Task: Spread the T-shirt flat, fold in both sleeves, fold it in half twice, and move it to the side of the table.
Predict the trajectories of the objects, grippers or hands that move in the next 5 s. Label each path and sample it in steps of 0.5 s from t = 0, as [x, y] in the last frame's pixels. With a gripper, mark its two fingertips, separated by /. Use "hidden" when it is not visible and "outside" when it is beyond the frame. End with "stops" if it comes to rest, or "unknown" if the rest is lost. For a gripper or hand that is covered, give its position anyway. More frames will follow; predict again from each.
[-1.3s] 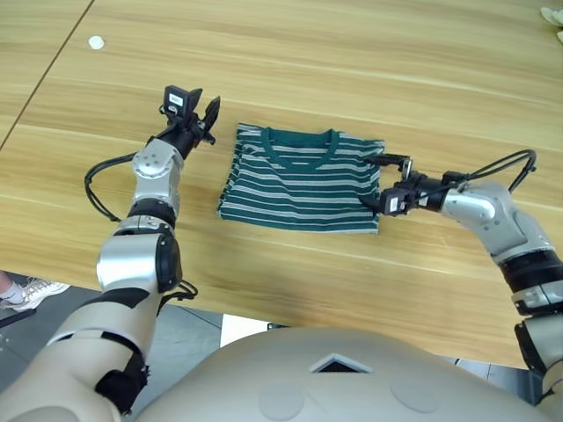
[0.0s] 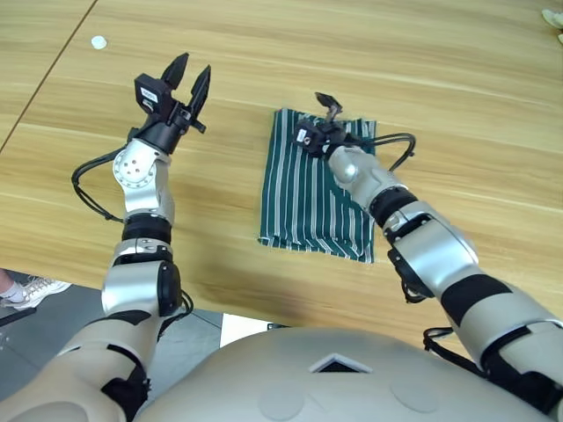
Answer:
green striped T-shirt: [319, 185] [320, 185] [320, 186] [320, 186] [320, 186] [318, 186] [316, 190] [313, 205] [312, 213] [313, 201] [314, 193]
left gripper: [187, 53]/[209, 65] [230, 87]/[247, 105] [249, 166]/[254, 198] [264, 214]/[261, 250] [268, 219]/[266, 242] [267, 232]/[267, 240] [265, 236]/[265, 239] [260, 229]/[260, 233] [258, 208]/[258, 213] [265, 167]/[267, 172] [231, 142]/[250, 152]
right gripper: [298, 119]/[316, 92] [296, 94]/[325, 51] [338, 206]/[348, 165] [360, 269]/[359, 230] [351, 259]/[350, 231] [344, 254]/[344, 244] [345, 245]/[346, 242] [354, 230]/[355, 226] [359, 206]/[361, 202] [350, 177]/[352, 168] [345, 142]/[368, 120]

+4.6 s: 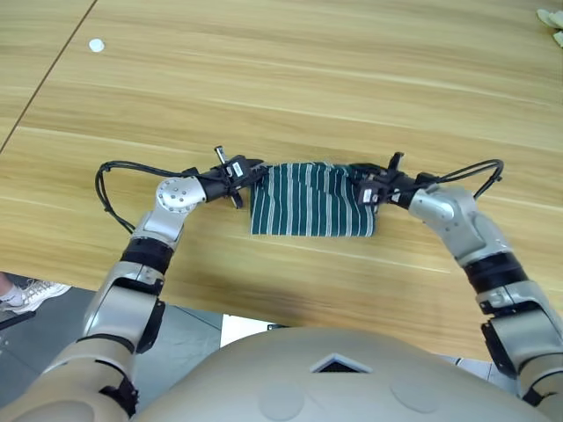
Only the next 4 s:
green striped T-shirt: [313, 200] [314, 192] [314, 192] [386, 179] [458, 167] [498, 165] [515, 170] stops
left gripper: [267, 164]/[268, 170] [222, 136]/[245, 148] [211, 84]/[245, 100] [224, 112]/[254, 136] [238, 140]/[264, 171] [219, 132]/[247, 156] [180, 99]/[212, 106] [162, 114]/[196, 112] [154, 131]/[189, 125]
right gripper: [347, 177]/[349, 165] [345, 134]/[372, 109] [293, 175]/[309, 122] [377, 167]/[403, 136] [461, 159]/[497, 150] [442, 130]/[488, 119] [355, 88]/[409, 58] [354, 102]/[406, 81] [366, 120]/[415, 108]

